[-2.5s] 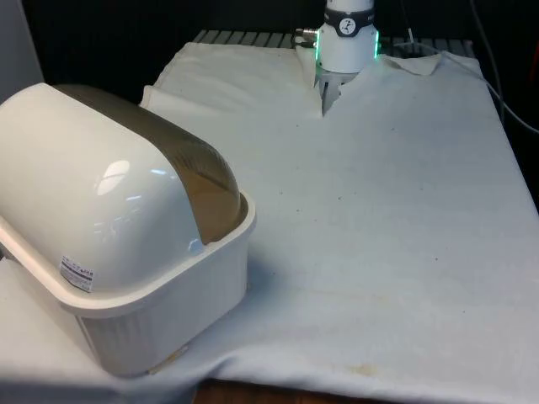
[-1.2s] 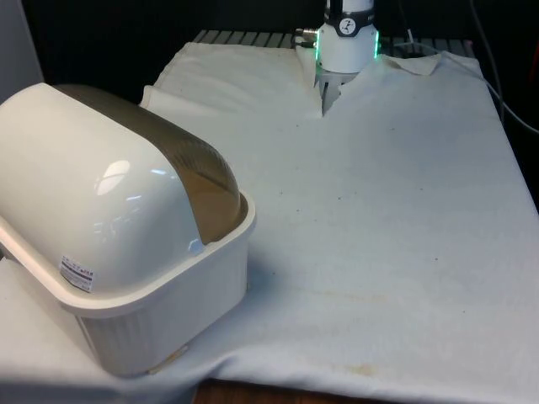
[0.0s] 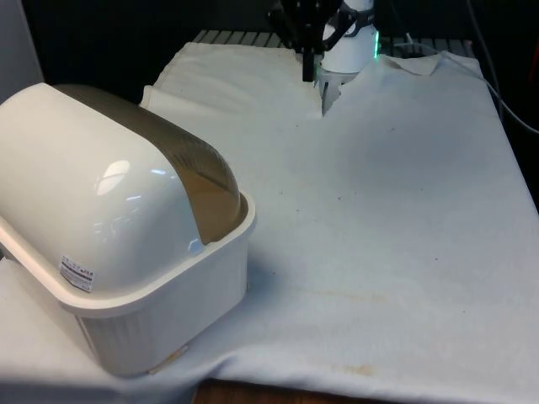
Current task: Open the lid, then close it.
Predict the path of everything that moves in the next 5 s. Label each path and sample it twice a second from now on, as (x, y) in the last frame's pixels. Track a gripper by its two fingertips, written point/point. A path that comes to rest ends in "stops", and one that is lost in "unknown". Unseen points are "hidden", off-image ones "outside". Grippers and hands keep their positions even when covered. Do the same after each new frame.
translucent brown lid: (160, 160) (160, 160) (160, 160) (160, 160) (160, 160) (160, 160) (160, 160) (160, 160) (157, 161) (145, 159) (138, 155)
black two-finger gripper: (306, 81)/(311, 81) (291, 112)/(296, 112) (284, 132)/(289, 132) (273, 139)/(278, 140) (253, 152)/(259, 153) (235, 152)/(240, 153) (216, 152)/(221, 153) (197, 153)/(202, 155) (185, 154)/(190, 156) (173, 149)/(178, 151) (161, 135)/(166, 138)

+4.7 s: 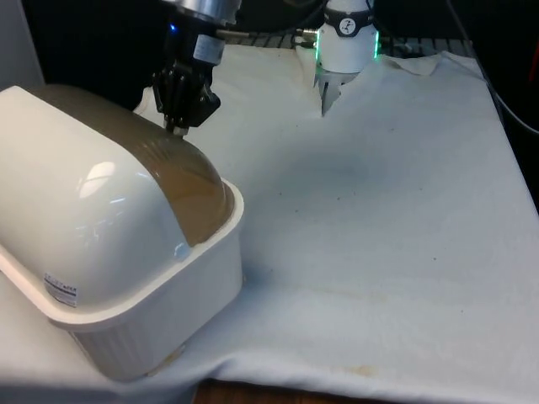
translucent brown lid: (141, 158) (138, 152) (138, 146) (131, 144) (127, 144) (123, 143) (120, 143) stops
black two-finger gripper: (168, 147)/(173, 150) (156, 127)/(161, 130) (142, 109)/(147, 112) (130, 104)/(135, 106) (115, 93)/(120, 96) (100, 83)/(105, 86) (86, 75)/(90, 78) (72, 83)/(76, 87) (63, 90)/(67, 94) (67, 104)/(70, 107) (72, 104)/(75, 107)

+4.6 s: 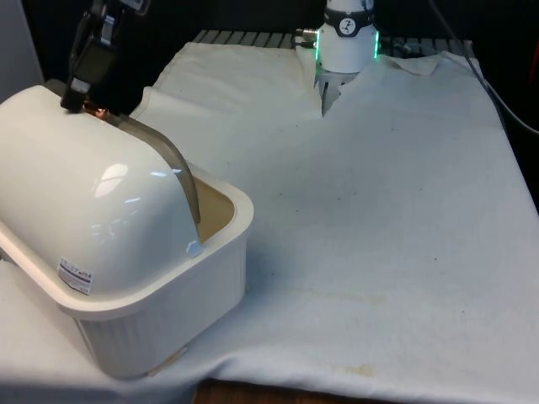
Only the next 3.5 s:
translucent brown lid: (116, 145) (119, 144) (122, 143) (129, 144) (138, 145) (148, 150) (155, 156) (160, 160)
black two-finger gripper: (68, 107)/(71, 110) (73, 103)/(76, 106) (84, 99)/(86, 103) (105, 102)/(107, 105) (130, 108)/(131, 111) (155, 111)/(155, 115) (181, 111)/(181, 115) (201, 109)/(202, 113)

